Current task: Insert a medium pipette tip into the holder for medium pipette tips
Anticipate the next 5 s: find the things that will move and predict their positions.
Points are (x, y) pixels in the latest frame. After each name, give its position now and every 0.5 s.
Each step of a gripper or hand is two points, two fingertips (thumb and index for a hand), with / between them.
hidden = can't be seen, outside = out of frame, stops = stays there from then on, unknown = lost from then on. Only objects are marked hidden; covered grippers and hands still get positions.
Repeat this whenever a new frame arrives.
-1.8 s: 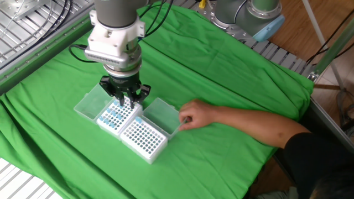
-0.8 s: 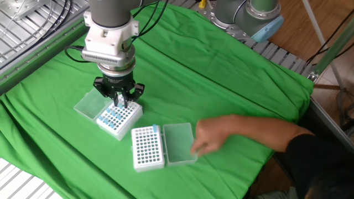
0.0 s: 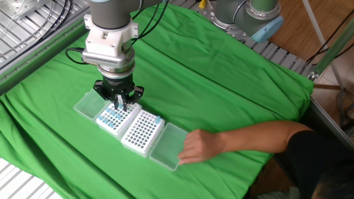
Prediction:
blue pipette tip: (121, 107) (121, 107) (122, 104) (123, 104) (123, 104) (123, 104) (122, 105) (121, 105) (121, 103) (123, 99) (124, 96)
human hand: (179, 164)/(179, 158) (185, 172)/(184, 167) (185, 163)/(184, 159) (181, 151)/(179, 147) (163, 111)/(157, 105) (148, 102)/(136, 93) (142, 100)/(133, 92) (142, 97)/(135, 89) (154, 108)/(147, 100) (172, 130)/(165, 121) (190, 151)/(183, 142)
gripper: (127, 109)/(118, 108) (123, 109)/(122, 109) (121, 108)/(121, 108) (128, 106)/(117, 104) (130, 103)/(119, 102) (130, 104)/(120, 103) (128, 106)/(121, 105) (123, 106)/(123, 106) (122, 102)/(122, 102) (122, 95)/(122, 95) (126, 93)/(125, 93)

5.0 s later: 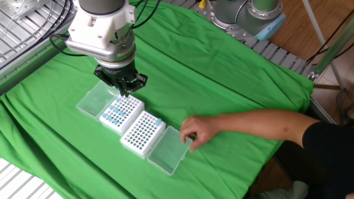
blue pipette tip: (124, 96) (132, 104) (138, 116) (144, 122) (146, 123) (148, 124) (150, 124) stops
human hand: (190, 151)/(183, 142) (186, 151)/(184, 140) (186, 150)/(183, 142) stops
gripper: (126, 94)/(126, 93) (132, 103)/(132, 102) (140, 115)/(140, 115) (146, 120)/(146, 120) (148, 121)/(148, 121) (149, 120)/(149, 120) (150, 119)/(149, 119) (151, 122)/(145, 120) (151, 122)/(142, 119) (139, 116)/(129, 114) (129, 102)/(119, 100)

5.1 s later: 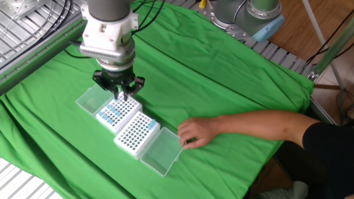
blue pipette tip: (116, 99) (116, 99) (116, 99) (116, 99) (116, 99) (116, 100) (115, 100) (114, 97) (113, 94) (115, 97) (121, 116)
gripper: (128, 100)/(118, 98) (132, 95)/(119, 92) (128, 93)/(115, 89) (123, 97)/(112, 95) (121, 100)/(111, 97) (120, 102)/(113, 100) (116, 101)/(116, 101) (116, 96)/(116, 96) (115, 92)/(114, 92) (116, 95)/(116, 95) (122, 113)/(122, 113)

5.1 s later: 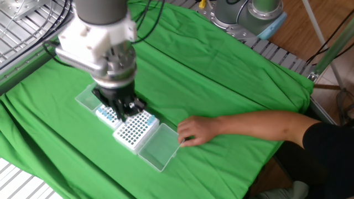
white tip holder with clear lid, mostly empty: (148, 139) (147, 142) (146, 146) (145, 146) (144, 146) (145, 146) (145, 145) (145, 144) (145, 143) (146, 142) (148, 142)
blue pipette tip: (149, 122) (148, 126) (146, 129) (145, 130) (144, 130) (145, 130) (145, 129) (145, 128) (146, 127) (147, 126) (149, 125)
blue pipette tip: (122, 120) (127, 125) (133, 130) (136, 130) (139, 129) (139, 130) (139, 130) (142, 131) (143, 131) (145, 129) (147, 128)
gripper: (124, 118)/(124, 118) (131, 130)/(131, 130) (136, 128)/(135, 128) (140, 126)/(140, 126) (142, 127)/(142, 127) (141, 127)/(141, 127) (141, 128)/(140, 128) (147, 128)/(139, 124) (144, 124)/(136, 121) (130, 112)/(122, 109) (123, 109)/(114, 107)

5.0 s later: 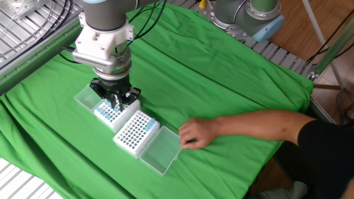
white tip box with clear lid and scattered blue tips: (107, 103) (107, 103) (107, 103) (108, 103) (110, 102) (111, 100) (111, 100) (110, 104) (112, 107) stops
white tip holder with clear lid, mostly empty: (148, 142) (148, 142) (149, 142) (150, 142) (150, 142) (150, 142) (150, 142) (150, 143) (153, 146) (151, 150) (148, 154)
blue pipette tip: (116, 110) (116, 110) (116, 110) (116, 110) (115, 111) (114, 105) (114, 99) (114, 97) (118, 109) (125, 130) (132, 147)
human hand: (182, 148)/(180, 145) (182, 148)/(180, 145) (180, 140)/(178, 137) (163, 113)/(155, 102) (142, 104)/(127, 85) (142, 103)/(129, 85) (140, 102)/(126, 88) (134, 104)/(120, 94) (136, 105)/(129, 97) (160, 130)/(151, 121) (182, 159)/(174, 154)
gripper: (124, 109)/(115, 107) (121, 110)/(112, 107) (121, 111)/(112, 109) (120, 113)/(113, 111) (116, 111)/(116, 111) (115, 105)/(115, 105) (115, 97)/(115, 97) (115, 93)/(115, 93) (119, 107)/(119, 106) (128, 130)/(127, 129) (134, 145)/(133, 144)

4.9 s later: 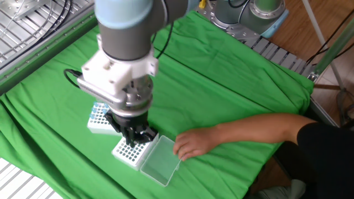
blue pipette tip: (131, 146) (134, 150) (137, 148) (140, 145) (142, 143) stops
gripper: (133, 144)/(133, 144) (136, 148)/(136, 148) (140, 143)/(139, 143) (144, 141)/(143, 141) (144, 140)/(144, 140) (145, 142)/(142, 140) (149, 140)/(141, 136) (143, 134)/(136, 131) (129, 120)/(120, 117) (119, 109)/(109, 107) (111, 106)/(101, 105)

